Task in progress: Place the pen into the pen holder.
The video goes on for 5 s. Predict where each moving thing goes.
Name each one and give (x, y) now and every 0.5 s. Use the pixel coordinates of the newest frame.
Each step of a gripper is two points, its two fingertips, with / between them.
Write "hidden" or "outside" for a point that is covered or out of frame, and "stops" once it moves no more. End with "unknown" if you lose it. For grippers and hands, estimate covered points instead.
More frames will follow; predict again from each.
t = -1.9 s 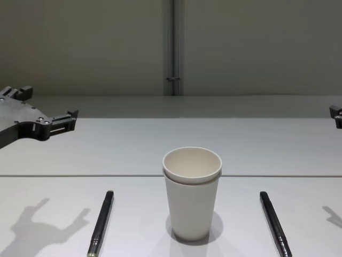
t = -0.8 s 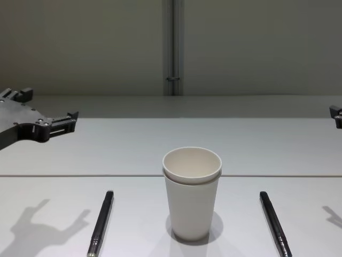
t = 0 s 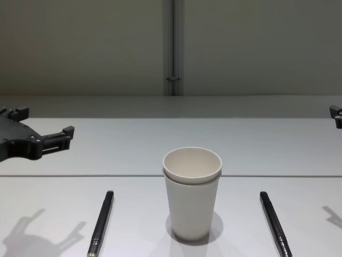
left gripper: (26, 112)/(72, 131) (43, 130)/(85, 149) (56, 152)/(97, 169) (62, 175)/(101, 189) (68, 186)/(107, 198) (78, 189)/(115, 199) (83, 198)/(118, 207) (88, 203)/(121, 212) (88, 212)/(121, 219) (88, 215)/(119, 223) (88, 216)/(120, 224)

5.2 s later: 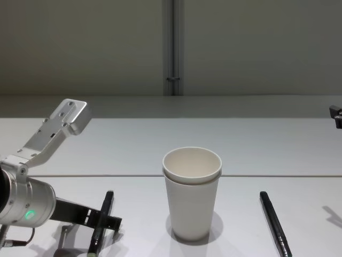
black marker pen with light green ends: (101, 224) (101, 224) (99, 224) (96, 223) (91, 221) (81, 206) (76, 176) (80, 145) (108, 122) (141, 102) (190, 92)
left gripper: (89, 216)/(120, 224) (91, 216)/(116, 222) (94, 217)/(113, 221) (97, 217)/(110, 220) (94, 215)/(104, 219) (85, 198)/(94, 203) (80, 166)/(90, 172) (84, 135)/(93, 140) (112, 112)/(121, 118) (144, 92)/(152, 98) (191, 84)/(200, 90)

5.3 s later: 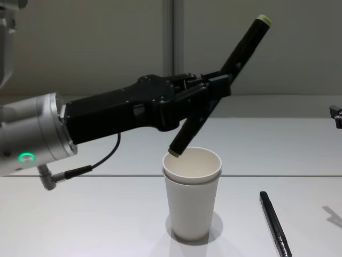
black marker pen with light green ends: (220, 86) (260, 85) (278, 90) stops
left gripper: (220, 78)/(229, 85) (258, 78)/(269, 87) (279, 85)/(290, 95) stops
right gripper: (332, 111)/(341, 89) (332, 111)/(341, 89) (332, 111)/(341, 89) (331, 111)/(341, 89) (330, 110)/(341, 88) (330, 107)/(341, 83) (330, 104)/(341, 78) (332, 100)/(341, 74) (340, 95)/(341, 72) (341, 86)/(333, 66) (341, 77)/(325, 60)

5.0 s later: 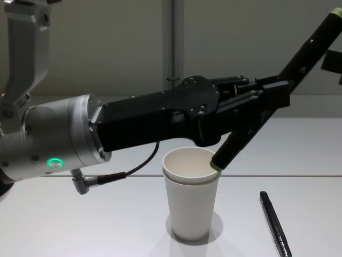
left gripper: (278, 84)/(288, 94) (278, 84)/(288, 94) (278, 84)/(288, 94) (278, 83)/(288, 94) (278, 83)/(288, 93) (277, 83)/(288, 93) (277, 82)/(286, 92) (277, 82)/(286, 92) (277, 82)/(286, 92) (277, 80)/(298, 100) (268, 77)/(304, 108)
right gripper: (341, 77)/(325, 60) (325, 72)/(309, 58) (307, 68)/(293, 56) (293, 64)/(280, 55) (290, 63)/(281, 55) (287, 61)/(282, 56) (287, 60)/(284, 56) stops

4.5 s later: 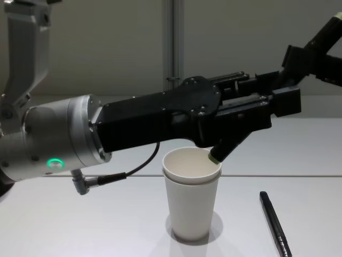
black marker pen with light green ends: (277, 88) (278, 88) (278, 88) (279, 87) (280, 85) (281, 83) (254, 95) (232, 101) (224, 109) (215, 116) (207, 124)
left gripper: (277, 80)/(298, 100) (268, 77)/(304, 108) stops
right gripper: (289, 60)/(285, 56) (288, 60)/(285, 56) (288, 60)/(285, 56) (286, 61)/(286, 57) (285, 62)/(286, 57) (283, 63)/(287, 57) (253, 77)/(259, 72) (227, 87)/(234, 82) (220, 95)/(226, 90) (213, 104)/(219, 99) (206, 113)/(212, 108)

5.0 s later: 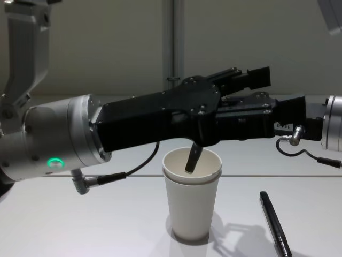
black marker pen with light green ends: (207, 124) (203, 140) (202, 154) (201, 178) (196, 178) (180, 177) (190, 178) (191, 178) (188, 178) stops
left gripper: (268, 77)/(303, 108) (268, 77)/(303, 108) (268, 77)/(303, 108) (268, 77)/(303, 108) (268, 77)/(303, 108) (268, 77)/(303, 108) (268, 77)/(303, 108) (257, 81)/(292, 111) (244, 86)/(279, 114) (205, 96)/(240, 121) (167, 102)/(203, 125)
right gripper: (206, 113)/(212, 108) (206, 122)/(212, 117) (204, 128)/(213, 121) (198, 134)/(222, 116) (190, 137)/(229, 111) (194, 123)/(236, 95) (218, 98)/(248, 76) (238, 94)/(268, 73) (256, 95)/(290, 76) (287, 106)/(325, 85) (321, 111)/(341, 89)

